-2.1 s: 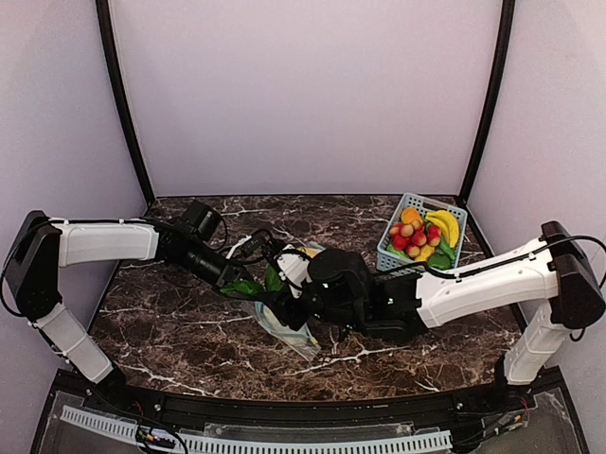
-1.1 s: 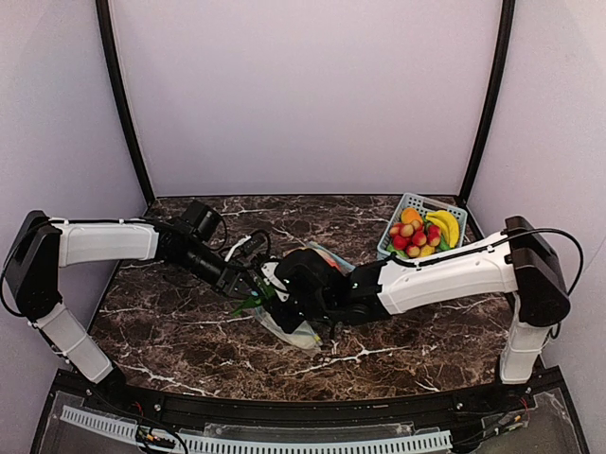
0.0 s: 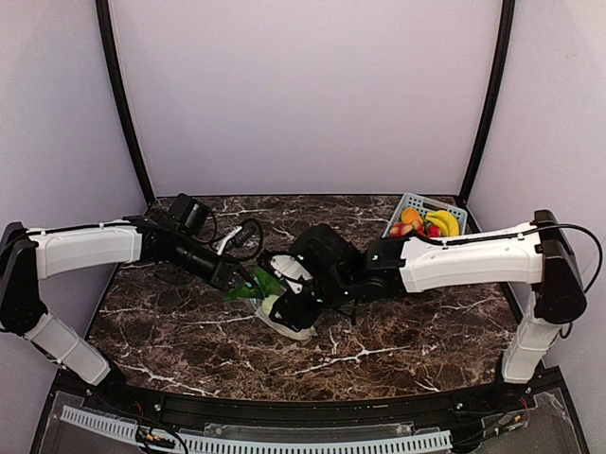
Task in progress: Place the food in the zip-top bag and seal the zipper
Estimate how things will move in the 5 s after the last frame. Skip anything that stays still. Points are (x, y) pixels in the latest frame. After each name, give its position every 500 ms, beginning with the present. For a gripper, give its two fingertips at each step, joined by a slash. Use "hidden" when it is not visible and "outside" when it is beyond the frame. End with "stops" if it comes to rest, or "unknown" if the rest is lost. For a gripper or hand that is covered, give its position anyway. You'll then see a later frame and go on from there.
clear zip-top bag with blue zipper: (281, 313) (281, 313) (281, 314) (282, 315) (283, 315) (282, 314) (283, 312) (282, 305) (282, 300) stops
white radish with green leaves: (276, 308) (276, 308) (278, 311) (281, 317) (283, 317) (285, 317) (286, 315) (287, 312) (287, 308) stops
right gripper: (271, 315)/(280, 303) (267, 299)/(275, 289) (244, 299)/(253, 287) (228, 304)/(236, 294) (246, 298)/(254, 291) (261, 296)/(268, 289) stops

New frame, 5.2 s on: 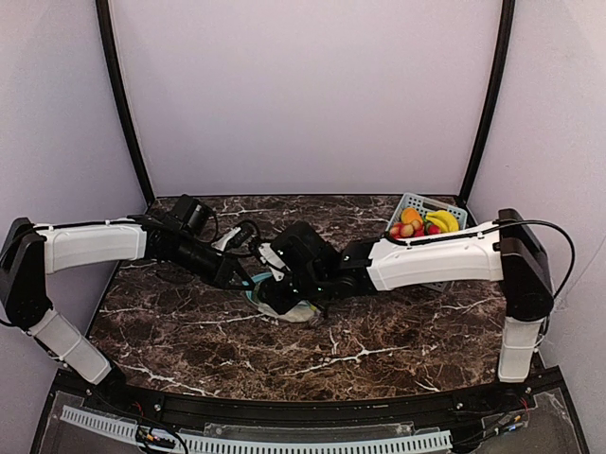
clear zip-top bag with blue zipper: (282, 298) (280, 298) (272, 293) stops
white radish with green leaves: (286, 306) (284, 307) (274, 300) stops
light green bitter gourd: hidden hidden hidden hidden (399, 253) (398, 253) (396, 251) (398, 249) (408, 245) (390, 235) (346, 236)
left gripper: (253, 288)/(255, 286) (253, 288)/(255, 286) (247, 280)/(249, 277) stops
right gripper: (259, 297)/(265, 290) (256, 296)/(263, 290) (268, 281)/(268, 273) (325, 258)/(321, 245) (398, 242)/(396, 223) (412, 250)/(409, 233) (400, 254)/(397, 239) (394, 250)/(394, 236) (399, 242)/(401, 230) (378, 234)/(385, 223) (332, 238)/(344, 228)

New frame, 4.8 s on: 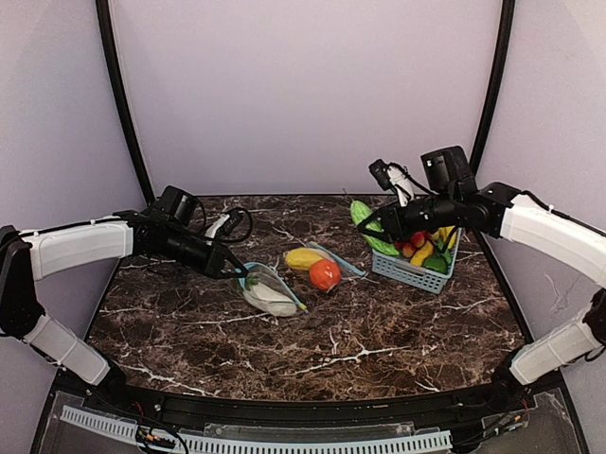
light green bitter gourd: (373, 228) (293, 251) (263, 267) (261, 272) (273, 289) (272, 291) (273, 294) (276, 298) (276, 299) (274, 297) (272, 296)
right gripper: (359, 230)/(370, 219) (281, 255)/(293, 246) (250, 273)/(265, 266) (250, 277)/(264, 270) (264, 296)/(276, 286) (264, 292)/(275, 283) (259, 285)/(269, 277) (256, 284)/(263, 276) (257, 288)/(264, 280) (271, 296)/(278, 288) (298, 315)/(303, 307)

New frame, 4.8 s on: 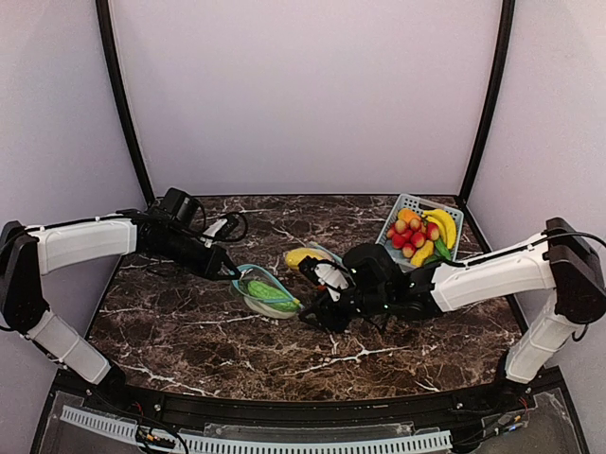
clear zip-top bag with blue zipper: (266, 291) (266, 291) (266, 291) (266, 291) (262, 293) (266, 313) (268, 318) (269, 318) (268, 317) stops
white radish with green leaves: (269, 304) (269, 304) (269, 304) (269, 304) (268, 306) (267, 322) (269, 326) stops
light green bitter gourd: (272, 296) (272, 296) (272, 296) (272, 296) (269, 298) (270, 314) (272, 317) (273, 317) (273, 317) (273, 318) (272, 322)
left gripper: (239, 278)/(241, 275) (239, 278)/(241, 275) (239, 278)/(241, 275) (239, 278)/(241, 275) (233, 262)/(237, 257) (269, 295)/(267, 265) (290, 314)/(291, 293) (297, 317)/(298, 304) (300, 319)/(303, 308) (301, 321)/(305, 313) (301, 320)/(303, 314)
right gripper: (299, 317)/(304, 308) (297, 313)/(301, 305) (297, 311)/(300, 305) (297, 309)/(299, 305) (294, 313)/(296, 309) (294, 326)/(295, 322) (297, 325)/(298, 321) (298, 323)/(300, 320) (300, 323)/(302, 320) stops

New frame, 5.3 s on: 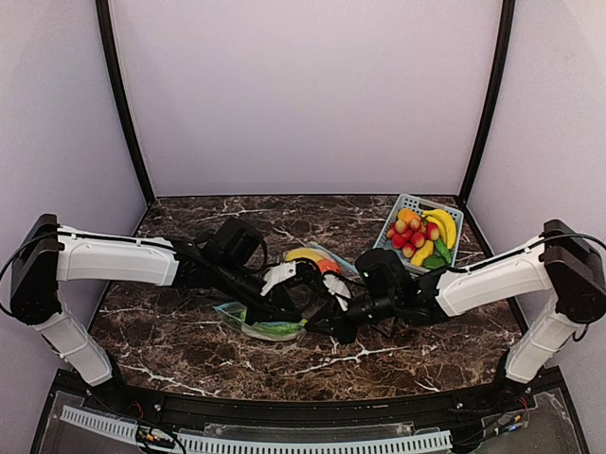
clear zip-top bag with blue zipper: (262, 322) (265, 323) (268, 320) (270, 319) (270, 319) (269, 321) (266, 325) (264, 327) (263, 323) (267, 321) (277, 318)
light green bitter gourd: (272, 324) (273, 320) (275, 319) (276, 319) (276, 320) (276, 321) (273, 324) (269, 322) (269, 318) (273, 315) (283, 313)
left gripper: (300, 320)/(302, 315) (294, 321)/(296, 310) (300, 320)/(302, 304) (305, 317)/(309, 304) (306, 316)/(310, 305) (306, 317)/(309, 308) (304, 315)/(307, 311) (300, 312)/(303, 308) (298, 309)/(300, 305) (292, 308)/(294, 305) (286, 307)/(288, 304)
right gripper: (305, 327)/(307, 323) (304, 321)/(306, 317) (303, 321)/(305, 317) (304, 321)/(306, 318) (305, 322)/(307, 318) (305, 321)/(307, 317) (303, 319)/(305, 315) (302, 315)/(304, 311) (302, 311)/(304, 307) (308, 307)/(310, 304) (319, 300)/(321, 296)

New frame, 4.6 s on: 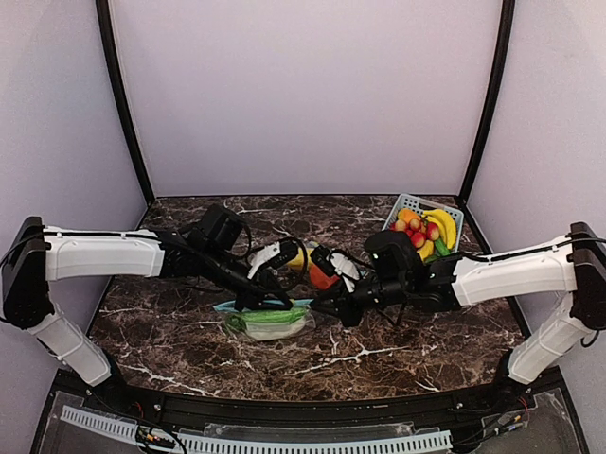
clear zip-top bag with blue zipper: (268, 321) (280, 317) (292, 314) (304, 314) (306, 322) (307, 331) (310, 336) (314, 326) stops
white radish with green leaves: (269, 328) (281, 327) (294, 325) (305, 324) (306, 333) (307, 342) (309, 347) (314, 335) stops
light green bitter gourd: (274, 315) (287, 312) (299, 309) (309, 307) (311, 314) (313, 321) (315, 325) (317, 316) stops
left gripper: (290, 308)/(292, 305) (285, 307)/(287, 304) (281, 306)/(283, 303) (279, 306)/(281, 303) (276, 310)/(278, 307) (273, 314)/(276, 311) (272, 315)/(275, 312) (277, 303)/(281, 299) (257, 278)/(268, 270) (175, 238)/(183, 228) (150, 253)/(152, 235)
right gripper: (310, 306)/(312, 303) (322, 298)/(324, 294) (335, 291)/(337, 287) (345, 289)/(347, 286) (347, 299)/(349, 296) (349, 309)/(351, 306) (351, 316)/(352, 312) (346, 303)/(347, 298) (353, 286)/(347, 278) (403, 244)/(399, 230) (444, 249)/(438, 227)

